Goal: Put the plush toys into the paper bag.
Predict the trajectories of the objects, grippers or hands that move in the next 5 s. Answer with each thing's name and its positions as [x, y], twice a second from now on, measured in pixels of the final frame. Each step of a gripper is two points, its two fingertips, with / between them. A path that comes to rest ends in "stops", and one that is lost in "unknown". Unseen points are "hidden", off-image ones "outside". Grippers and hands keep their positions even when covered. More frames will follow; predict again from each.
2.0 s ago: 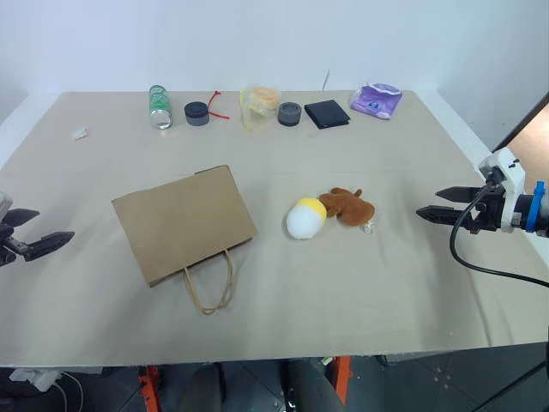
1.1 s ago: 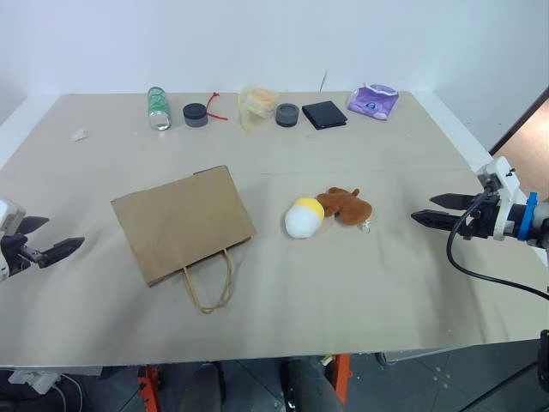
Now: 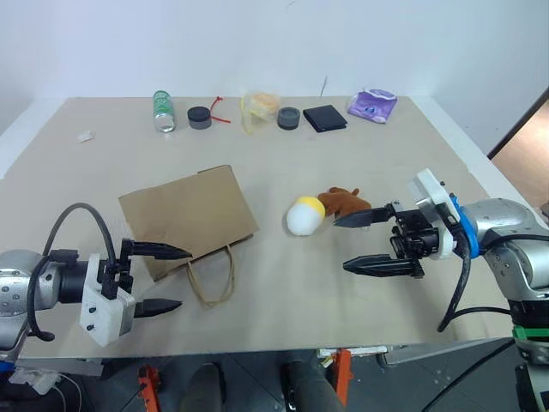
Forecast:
brown paper bag: [184, 223] [184, 223] [184, 223] [186, 219] [190, 205] [188, 203] [185, 197] [190, 198] stops
white and yellow egg plush: [304, 216] [304, 216] [304, 216] [304, 216] [304, 216] [304, 216] [304, 216] hidden [298, 216] [295, 216] [263, 214]
left gripper: [192, 255]/[183, 303] [205, 251]/[196, 293] [208, 247]/[200, 285] [212, 254]/[212, 260] [214, 203]/[216, 206] [205, 188]/[207, 191] [183, 152]/[190, 161] [183, 153]/[202, 175] [179, 150]/[209, 186] [191, 164]/[207, 185] [198, 171]/[201, 175]
right gripper: [333, 223]/[342, 266] [331, 225]/[338, 267] [329, 224]/[335, 266] [327, 222]/[330, 264] [266, 227]/[264, 231] [227, 227]/[225, 231] [222, 213]/[214, 224] [249, 177]/[226, 208] [290, 196]/[271, 218] [304, 206]/[289, 217] [269, 205]/[259, 213]

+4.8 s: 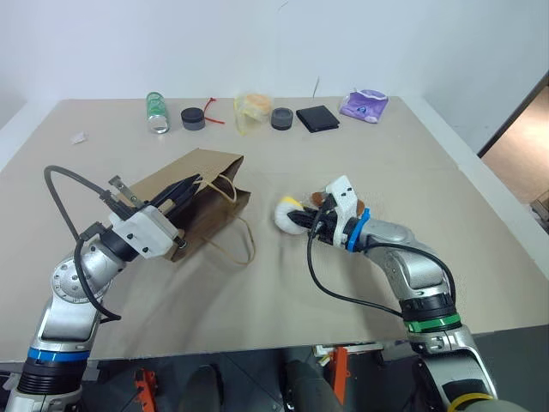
brown paper bag: [189, 203] [190, 202] [190, 203] [190, 203] [190, 203] [190, 202] [171, 188] [176, 199] [175, 205] [176, 205] [191, 196]
white and yellow egg plush: [292, 215] [220, 212] [205, 215] [190, 216] [182, 211] [181, 210] hidden [176, 212] [172, 213] [172, 213] [192, 204]
brown animal plush: [345, 205] [345, 205] [345, 205] [344, 205] [341, 200] [269, 208] [209, 196] [212, 213] [211, 223] [211, 222] [225, 193]
left gripper: [199, 174]/[202, 178] [196, 167]/[200, 170] [195, 165]/[198, 169] [195, 164]/[198, 167] [195, 162]/[198, 166] [196, 160]/[200, 163] [197, 158]/[200, 162] [195, 159]/[198, 162] [192, 161]/[195, 164] [191, 161]/[195, 165] [185, 150]/[188, 153]
right gripper: [298, 207]/[287, 215] [226, 203]/[216, 210] [235, 200]/[219, 214] [272, 191]/[248, 209] [334, 185]/[318, 197] [268, 205]/[261, 212] [207, 192]/[197, 203] [212, 182]/[186, 202] [255, 218]/[239, 249] [258, 223]/[251, 241] [269, 178]/[266, 185]

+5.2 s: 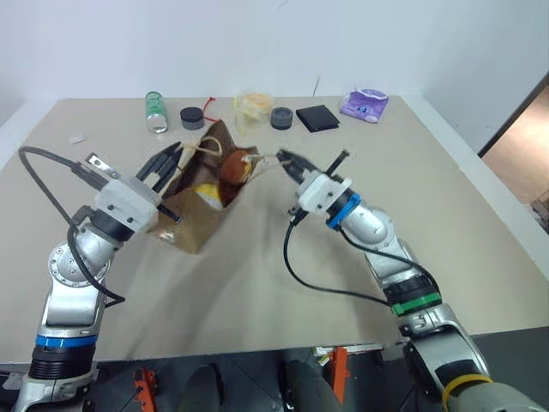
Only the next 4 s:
brown paper bag: [201, 190] [202, 197] [200, 199] [197, 200] [192, 200] [200, 204] [246, 231] [253, 249] [248, 253]
white and yellow egg plush: [205, 197] [210, 209] [204, 211] [202, 211] hidden hidden hidden hidden hidden
brown animal plush: [234, 174] [226, 173] [222, 173] [219, 173] [212, 169] [221, 176] [275, 206] [284, 233] [280, 239]
left gripper: [180, 142]/[184, 146] [165, 139]/[169, 142] [148, 161]/[183, 181] [152, 210]/[186, 227] [157, 209]/[192, 224] [168, 213]/[190, 219] [207, 236]/[214, 240] [211, 241]/[215, 262] [204, 224]/[211, 270]
right gripper: [280, 150]/[276, 154] [256, 132]/[251, 143] [257, 152]/[240, 188] [228, 203]/[226, 208] [194, 204]/[191, 208] [209, 192]/[206, 197] [301, 133]/[299, 137] [319, 138]/[315, 147] [319, 154]/[313, 170]

